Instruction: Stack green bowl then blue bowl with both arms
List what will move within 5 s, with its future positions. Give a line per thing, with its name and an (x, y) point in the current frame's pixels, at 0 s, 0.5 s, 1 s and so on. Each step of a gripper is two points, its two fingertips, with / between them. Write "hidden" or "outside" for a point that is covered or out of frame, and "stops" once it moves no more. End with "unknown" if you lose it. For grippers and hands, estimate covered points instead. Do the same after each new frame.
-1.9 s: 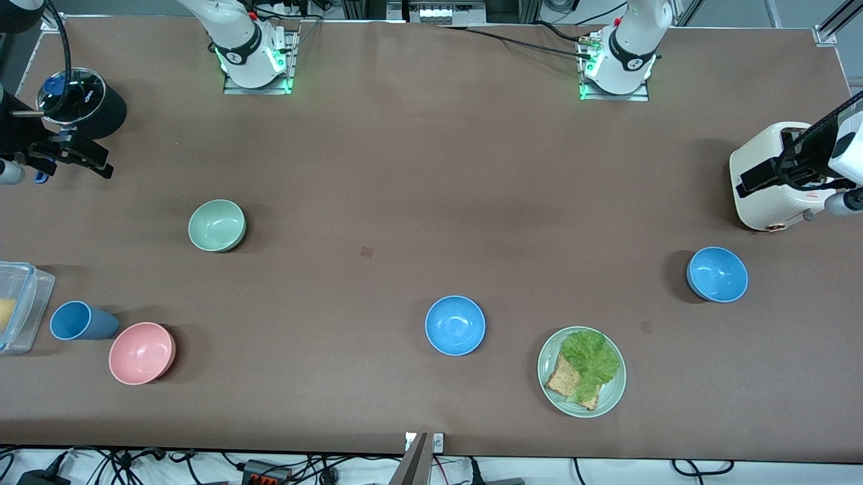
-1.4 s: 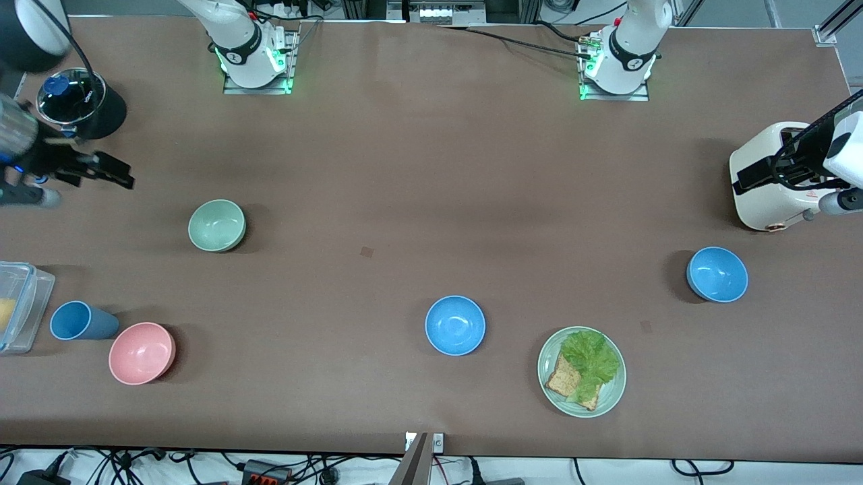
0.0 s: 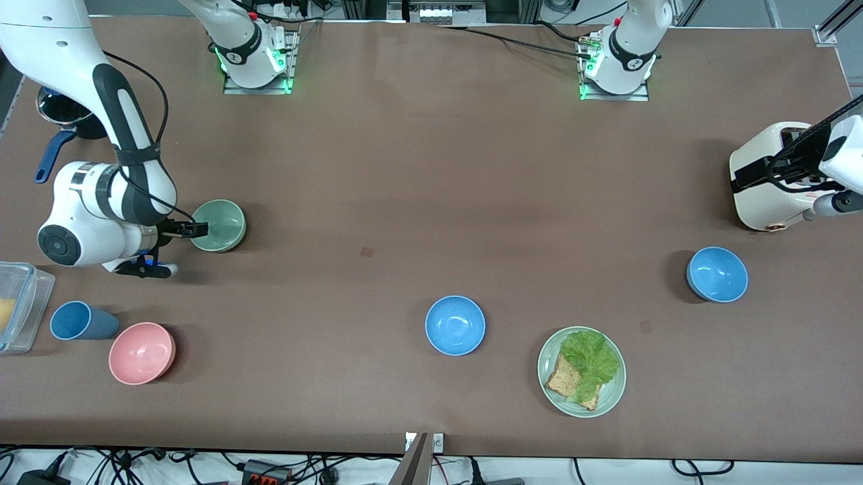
green bowl: (217, 225) (255, 219) (292, 214) (330, 208) (414, 185) (436, 178) stops
robot's left gripper: (733, 188)/(782, 180) (732, 188)/(781, 180) (734, 188)/(783, 179) (737, 200)/(785, 190) (744, 211)/(789, 203) (744, 257)/(785, 253) (736, 278)/(773, 276) (727, 284)/(762, 282) (728, 283)/(751, 282) (742, 281)/(744, 281) (732, 275)/(734, 275)
robot's right gripper: (172, 223)/(203, 226) (185, 217)/(205, 219) (210, 215)/(212, 215) (301, 211)/(303, 211) (395, 184)/(396, 183) (410, 177)/(412, 177) (403, 182)/(412, 182) (359, 207)/(396, 210) (215, 255)/(255, 261) (112, 240)/(159, 249) (34, 224)/(88, 230)

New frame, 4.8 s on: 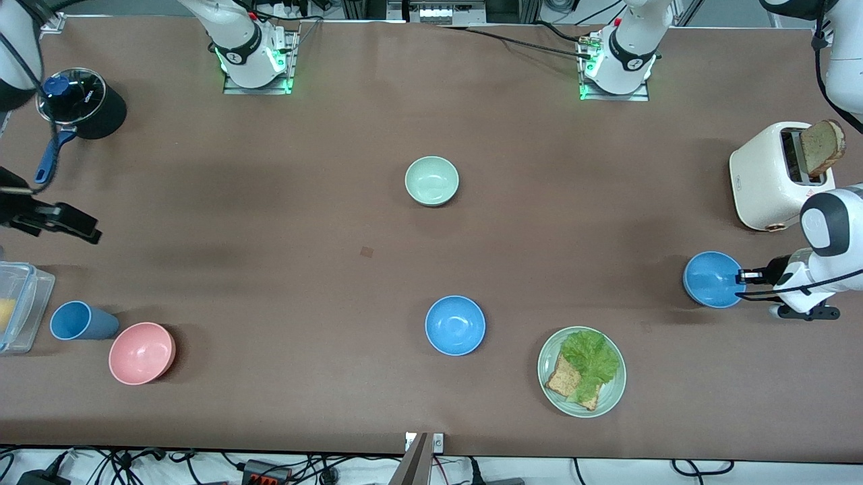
blue bowl: (715, 279) (682, 261) (620, 242) (516, 233) (469, 224) (455, 201) (441, 182) (429, 169) (430, 170) (431, 176) (431, 178)
robot's left gripper: (738, 280)/(739, 280) (729, 260)/(731, 261) (648, 236)/(649, 235) (531, 220)/(533, 220) (487, 214)/(488, 213) (482, 191)/(484, 191) (458, 168)/(460, 167) (458, 164)/(460, 164) (456, 164)/(458, 164) (460, 175)/(462, 174) (454, 178)/(463, 176)
robot's right gripper: (42, 231)/(96, 238) (24, 209)/(80, 214) (42, 191)/(95, 195) (49, 189)/(102, 192) stops

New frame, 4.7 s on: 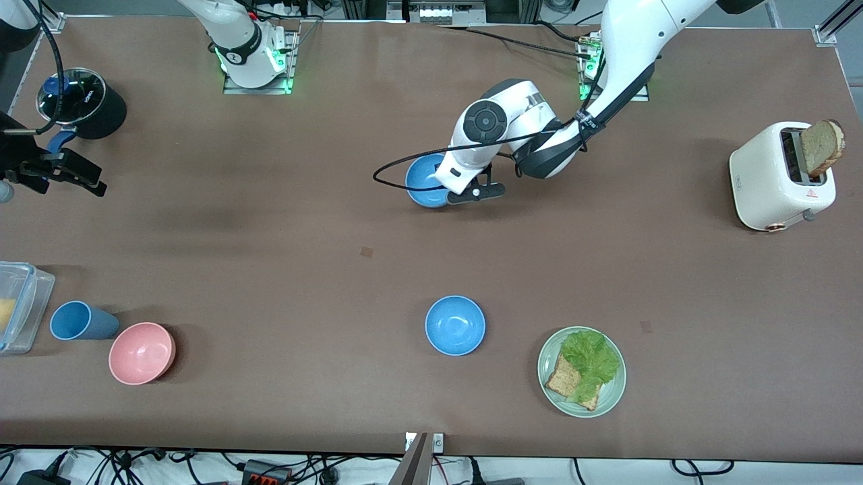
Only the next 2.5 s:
robot's left gripper: (457, 176)/(460, 175) (455, 178)/(467, 175) (485, 195)/(499, 191) (569, 237)/(595, 233) (641, 255)/(684, 256) (697, 252)/(745, 255)

